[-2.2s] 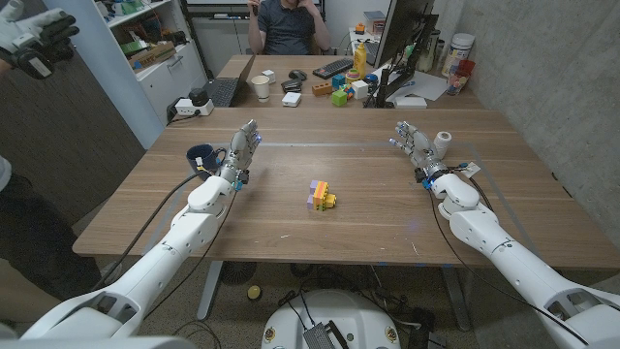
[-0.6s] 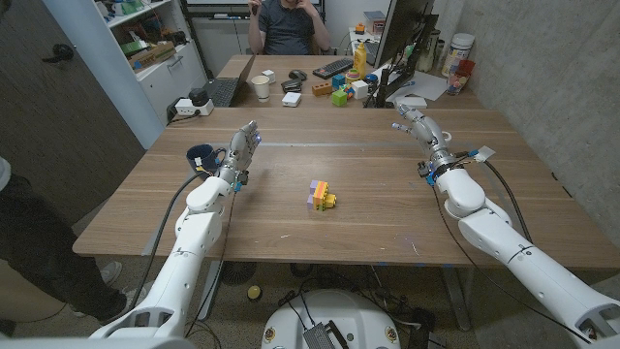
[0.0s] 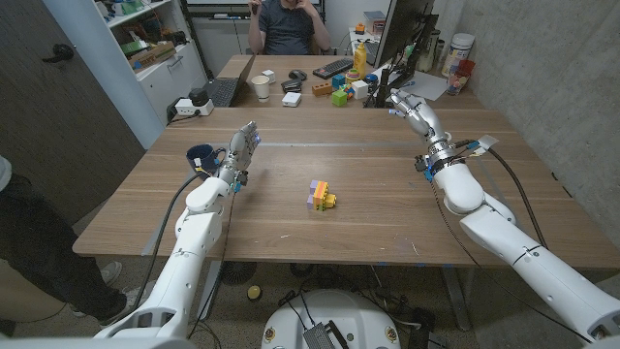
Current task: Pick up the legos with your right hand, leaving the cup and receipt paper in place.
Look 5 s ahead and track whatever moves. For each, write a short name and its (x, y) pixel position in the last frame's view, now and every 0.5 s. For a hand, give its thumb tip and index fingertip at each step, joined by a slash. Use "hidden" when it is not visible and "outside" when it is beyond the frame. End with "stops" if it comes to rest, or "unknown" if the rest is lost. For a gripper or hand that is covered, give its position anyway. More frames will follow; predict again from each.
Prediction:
right robot hand: (389, 111)/(391, 90) (382, 99)/(385, 83) (373, 93)/(379, 77) (362, 98)/(370, 76) (352, 104)/(362, 79) (344, 110)/(354, 82) (334, 120)/(345, 90) (323, 130)/(334, 100) (313, 139)/(324, 107) (307, 151)/(316, 120) (305, 163)/(312, 133)

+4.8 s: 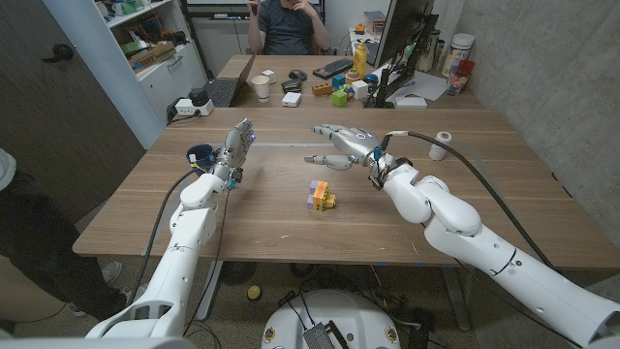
right robot hand: (304, 159)/(312, 129) (307, 170)/(312, 140) (309, 181)/(313, 150) (311, 190)/(309, 159) (312, 197)/(305, 167) (314, 202)/(302, 174) (318, 205)/(301, 179) (321, 208)/(299, 184) (321, 208)/(302, 191) (319, 208)/(308, 197) (320, 207)/(310, 197)

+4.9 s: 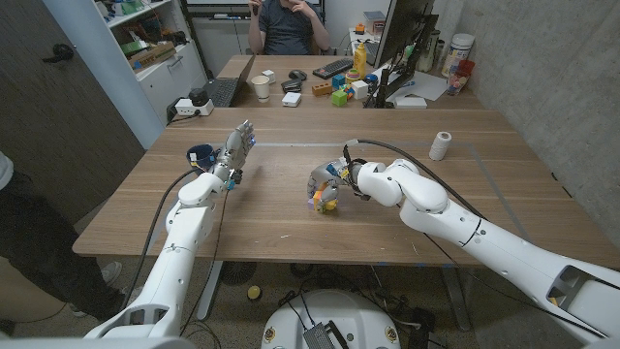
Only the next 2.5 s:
orange, yellow and purple lego stack: (322, 198) (324, 193) (326, 184) (327, 174) (329, 163) (331, 153)
right robot hand: (320, 207)/(310, 198) (322, 203)/(312, 193) (323, 194)/(313, 184) (324, 184)/(314, 173) (327, 174)/(317, 161) (329, 165)/(319, 152)

